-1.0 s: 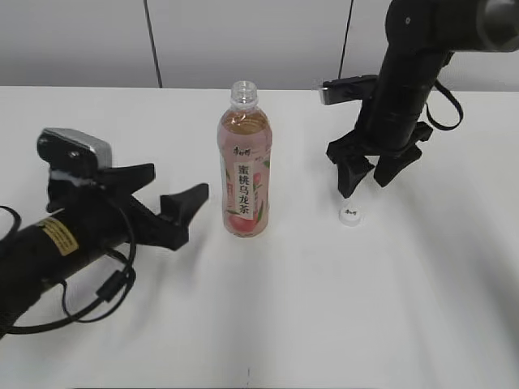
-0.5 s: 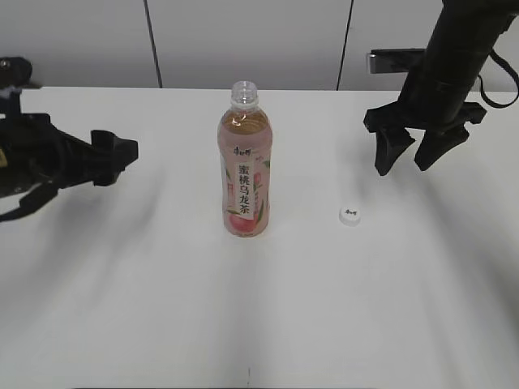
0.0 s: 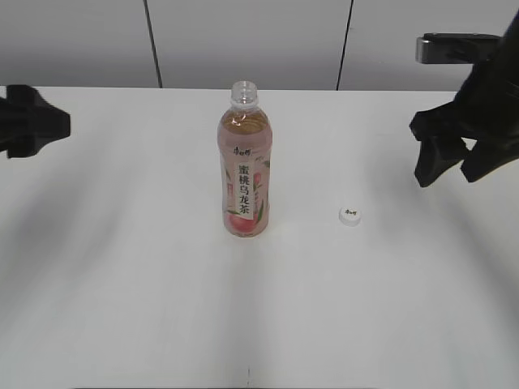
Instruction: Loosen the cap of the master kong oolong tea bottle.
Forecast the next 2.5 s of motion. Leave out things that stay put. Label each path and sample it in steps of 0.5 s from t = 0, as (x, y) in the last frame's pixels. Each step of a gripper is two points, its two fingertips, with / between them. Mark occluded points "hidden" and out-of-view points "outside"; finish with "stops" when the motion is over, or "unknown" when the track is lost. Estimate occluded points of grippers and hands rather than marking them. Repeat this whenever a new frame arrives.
robot's left gripper: (5, 123)/(56, 121) outside outside stops
robot's right gripper: (425, 185)/(464, 180) outside outside stops

